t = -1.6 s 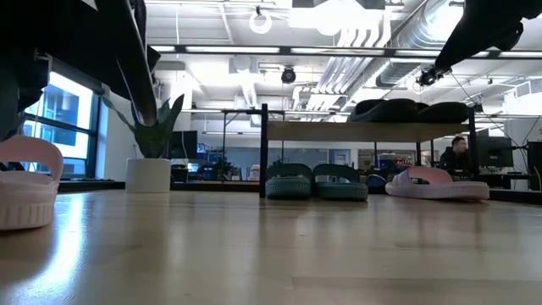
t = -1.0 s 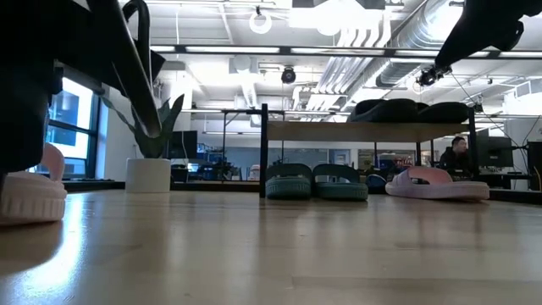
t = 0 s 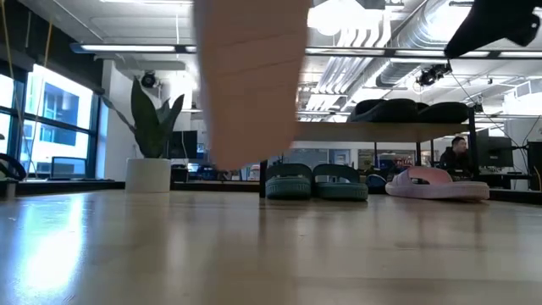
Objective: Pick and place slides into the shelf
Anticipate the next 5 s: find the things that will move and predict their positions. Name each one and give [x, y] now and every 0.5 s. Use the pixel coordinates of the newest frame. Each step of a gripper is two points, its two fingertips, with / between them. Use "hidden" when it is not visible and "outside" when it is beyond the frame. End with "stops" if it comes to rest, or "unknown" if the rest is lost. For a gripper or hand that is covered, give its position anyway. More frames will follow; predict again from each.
pink slide sandal: [252, 75] [365, 77] [428, 94] [419, 135] [410, 161] [403, 164] [395, 167] [392, 172] [396, 179] stops
robot's left gripper: outside outside [440, 29]/[442, 29] [435, 89]/[436, 89] [410, 128]/[411, 129] [403, 126]/[404, 126] [403, 152]/[404, 152] [408, 154]/[408, 155] [423, 153]/[423, 153] [407, 159]/[408, 160] [416, 159]/[421, 163]
robot's right gripper: [447, 55]/[447, 55] [508, 48]/[508, 48] [527, 52]/[527, 52] [528, 54]/[528, 54] [530, 55]/[530, 55] [538, 61]/[538, 61] [539, 60]/[539, 60] [540, 60]/[540, 60] [540, 59]/[540, 59] outside outside

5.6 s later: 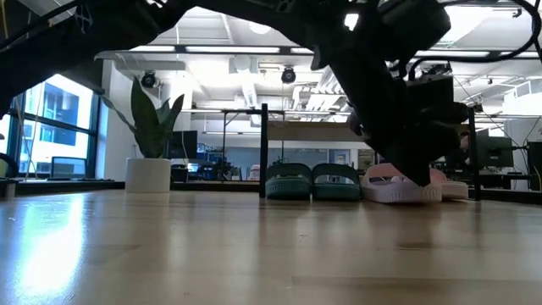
robot's left gripper: [417, 150]/[433, 160] [433, 32]/[452, 11] outside outside outside outside outside outside stops
robot's right gripper: outside outside outside outside [498, 48]/[490, 58] [444, 119]/[435, 115] [434, 167]/[423, 159] [430, 198]/[420, 185] [425, 199]/[419, 186] [432, 204]/[425, 192] [448, 205]/[441, 192]

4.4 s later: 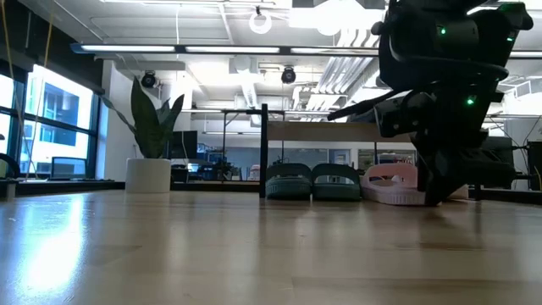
pink slide sandal: [430, 186] [430, 186] [431, 186] [433, 186] [438, 185] [442, 185] stops
robot's right gripper: [432, 204]/[425, 192] [445, 203]/[438, 190] [446, 206]/[440, 194] [426, 204]/[425, 198] [423, 199]/[423, 193] [416, 196]/[418, 191] [415, 197]/[417, 191] [417, 199]/[419, 194] [416, 200]/[419, 192] [415, 202]/[420, 190] [418, 205]/[422, 194]

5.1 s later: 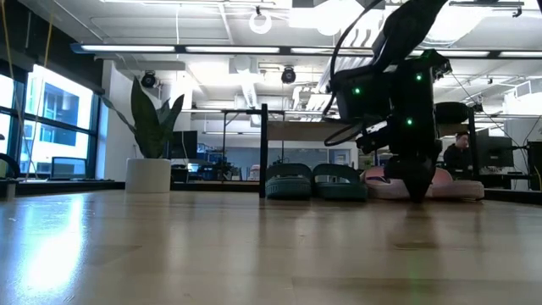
robot's right gripper: [419, 205]/[423, 194] [422, 206]/[424, 200] [359, 179]/[366, 178] [361, 197]/[361, 197] [357, 198]/[357, 198] [358, 197]/[358, 197] [356, 195]/[356, 195] [345, 195]/[345, 195] [342, 77]/[342, 77] [435, 23]/[435, 23] outside

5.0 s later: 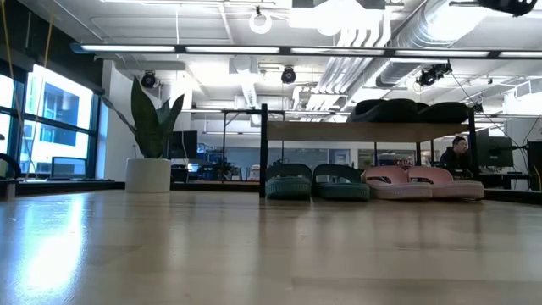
robot's left gripper: outside outside outside outside outside outside outside outside outside outside [143, 26]/[142, 24]
robot's right gripper: outside outside outside outside outside outside outside outside outside outside [444, 2]/[444, 2]

